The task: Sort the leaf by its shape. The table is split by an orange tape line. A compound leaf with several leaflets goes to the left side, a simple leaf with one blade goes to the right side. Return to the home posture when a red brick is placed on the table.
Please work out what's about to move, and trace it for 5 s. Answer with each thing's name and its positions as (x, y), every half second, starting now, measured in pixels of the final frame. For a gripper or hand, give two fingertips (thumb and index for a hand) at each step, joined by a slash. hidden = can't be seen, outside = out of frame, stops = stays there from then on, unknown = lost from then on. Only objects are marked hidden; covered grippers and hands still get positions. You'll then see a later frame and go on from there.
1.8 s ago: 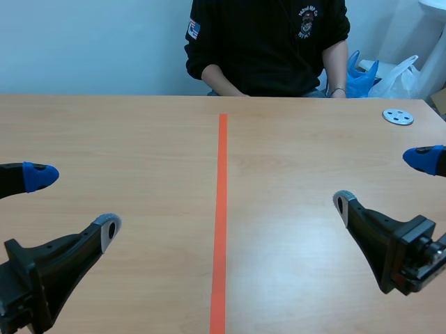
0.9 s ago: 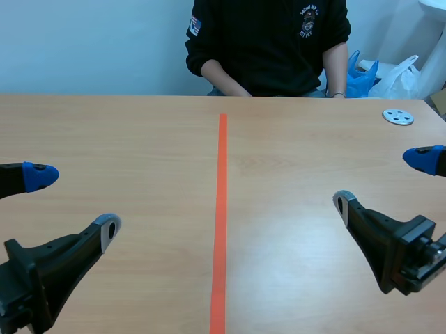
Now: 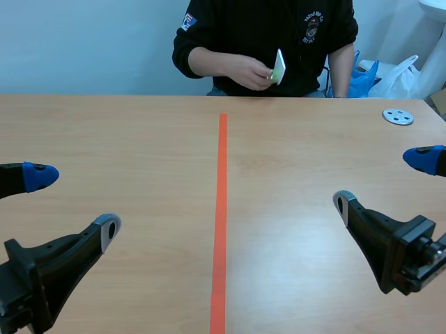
white card with narrow-lobed maple leaf on green brick: (278, 68) (214, 195) (215, 209) (216, 218) (216, 218) (216, 218) (217, 218) (218, 218) (217, 205) (215, 188) (213, 170)
hand on the left: (273, 72)/(272, 81) (232, 191)/(199, 202) (241, 193)/(189, 204) (250, 155)/(209, 164) (255, 96)/(247, 101) outside outside outside outside outside outside
robot's left gripper: (57, 179)/(113, 216) (57, 179)/(113, 216) (57, 179)/(113, 216) (57, 179)/(113, 216) (76, 176)/(129, 215) (125, 200)/(167, 232) (190, 210)/(229, 246) (217, 211)/(258, 246) (226, 213)/(246, 227) (225, 221)/(226, 222) (227, 196)/(228, 196)

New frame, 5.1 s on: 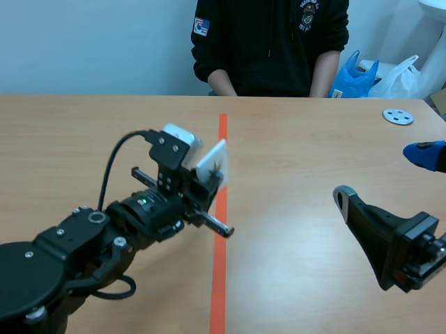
white card with narrow-lobed maple leaf on green brick: (213, 167) (102, 106) (58, 142) (50, 161) (48, 170) (50, 172) (51, 174) hidden (52, 175) stops
white card with grass sprig on yellow brick: hidden hidden hidden hidden hidden hidden hidden hidden (277, 70) (245, 134) (214, 197)
hand on the left: outside outside outside outside outside outside outside outside (255, 68)/(264, 81) (245, 133)/(231, 145) (237, 189)/(200, 200)
robot's left gripper: (218, 178)/(219, 178) (110, 112)/(111, 112) (63, 148)/(63, 148) (50, 173)/(51, 173) (45, 174)/(60, 173) (27, 154)/(77, 151) (73, 118)/(121, 127) (151, 167)/(193, 184) (192, 139)/(240, 160) (222, 145)/(276, 169) (220, 140)/(274, 161)
robot's right gripper: (345, 189)/(410, 153) (345, 189)/(410, 153) (343, 187)/(410, 155) (343, 187)/(410, 155) (343, 187)/(410, 155) (343, 187)/(410, 155) (343, 188)/(410, 156) (340, 190)/(406, 157) (358, 176)/(424, 142) (355, 179)/(418, 144) (355, 179)/(418, 144)

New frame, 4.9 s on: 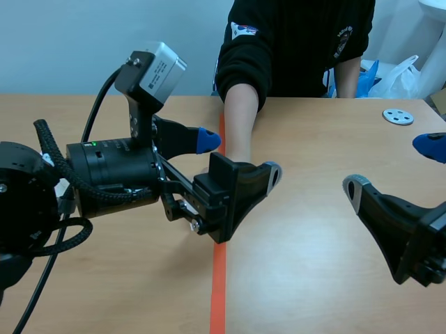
white card with grass sprig on yellow brick: (214, 197) (214, 197) (215, 198) (215, 198) (215, 198) (215, 198) (215, 198) (209, 203) (209, 208) (259, 178) (359, 139)
hand on the left: (235, 198)/(199, 209) (243, 150)/(206, 164) (250, 112)/(212, 127) outside outside outside outside outside outside outside outside
robot's left gripper: (223, 143)/(276, 166) (165, 125)/(216, 135) (135, 156)/(193, 175) (131, 158)/(189, 181) (130, 159)/(187, 183) stops
robot's right gripper: (355, 179)/(418, 144) (354, 180)/(418, 144) (352, 191)/(415, 147) (355, 184)/(415, 144) (292, 223)/(337, 182) (240, 214)/(282, 180) (189, 217)/(232, 183) (190, 214)/(216, 194) (194, 217)/(197, 215) (235, 180)/(239, 178) (355, 142)/(359, 142)

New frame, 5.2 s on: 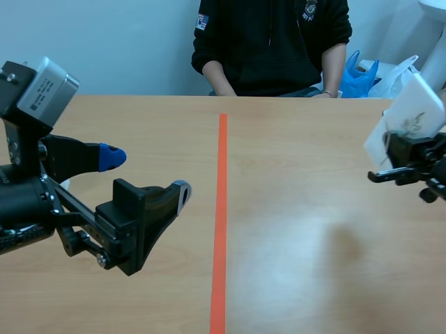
white card with grass sprig on yellow brick: (406, 127) (432, 138) (431, 144) (403, 151) (396, 161) stops
white card with three-lobed leaf on blue brick: hidden hidden hidden hidden hidden hidden hidden hidden (260, 110) (233, 172) (218, 210)
hand on the left: outside outside outside outside outside outside outside outside (254, 108)/(247, 115) (240, 165)/(217, 176) (237, 199)/(197, 210)
hand on the right: (307, 98)/(309, 105) (282, 96)/(286, 102) (283, 97)/(286, 102) (281, 97)/(286, 102) (286, 97)/(288, 103) (286, 97)/(288, 103) (286, 96)/(289, 102) (287, 95)/(289, 101) (288, 94)/(290, 101) outside outside
robot's left gripper: (129, 160)/(186, 185) (129, 160)/(186, 185) (129, 160)/(186, 185) (129, 161)/(186, 186) (128, 162)/(185, 188) (128, 162)/(185, 188) (126, 158)/(184, 183) (110, 183)/(166, 200) (106, 180)/(163, 197) stops
robot's right gripper: (396, 134)/(401, 133) (424, 140)/(429, 141) (412, 150)/(416, 151) (395, 153)/(401, 154) (378, 142)/(422, 148) (393, 118)/outside (392, 102)/outside (364, 151)/(424, 132) (362, 156)/(423, 136) stops

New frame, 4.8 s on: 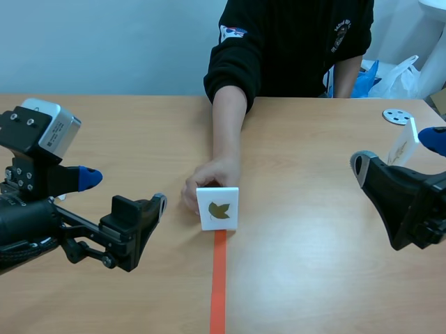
white card with three-lobed leaf on blue brick: (217, 209) (220, 213) (220, 213) (220, 213) (220, 213) (220, 213) (220, 213) (220, 213) (217, 214) (212, 215) (208, 216)
hand on the left: (231, 200)/(199, 212) (246, 199)/(196, 206) (238, 81)/(236, 86) outside outside outside outside outside outside outside outside
robot's left gripper: (106, 180)/(163, 198) (106, 181)/(163, 199) (107, 181)/(164, 199) (153, 175)/(202, 200) (173, 186)/(215, 211) (191, 179)/(232, 210) (205, 191)/(240, 227) (228, 204)/(264, 241) (231, 214)/(248, 233) (234, 220)/(234, 221) (216, 210)/(217, 211)
robot's right gripper: (362, 156)/(423, 136) (362, 156)/(423, 136) (362, 156)/(423, 136) (362, 155)/(423, 135) (363, 154)/(424, 134) (364, 152)/(426, 134) (364, 152)/(426, 133) (364, 152)/(426, 133) (365, 150)/(427, 131) (366, 146)/(428, 129) (367, 145)/(429, 128)

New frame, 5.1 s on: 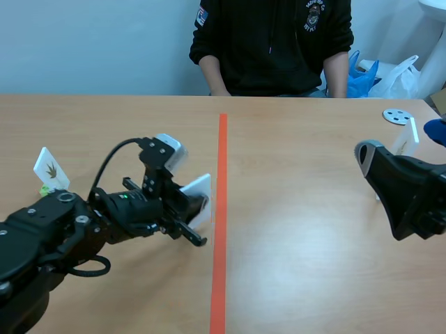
white card with three-lobed leaf on blue brick: (194, 202) (112, 173) (74, 178) (62, 190) stops
white card with fern leaf: hidden hidden hidden hidden hidden hidden hidden hidden (277, 105) (228, 98) (219, 206)
hand on the left: outside outside outside outside outside outside outside outside outside (229, 115)/(214, 130) (232, 202)/(199, 214)
robot's left gripper: (203, 197)/(204, 197) (112, 162)/(113, 162) (81, 172)/(81, 172) (64, 185)/(67, 185) (42, 184)/(86, 177) (30, 142)/(77, 136) (44, 91)/(96, 91) (161, 136)/(206, 153) (187, 138)/(237, 155) (177, 140)/(227, 159) (171, 127)/(223, 143)
robot's right gripper: (367, 145)/(429, 128) (367, 144)/(429, 127) (367, 143)/(429, 128) (365, 144)/(428, 129) (365, 144)/(426, 129) (365, 144)/(426, 129) (366, 142)/(428, 127) (395, 137)/outside (394, 137)/outside stops

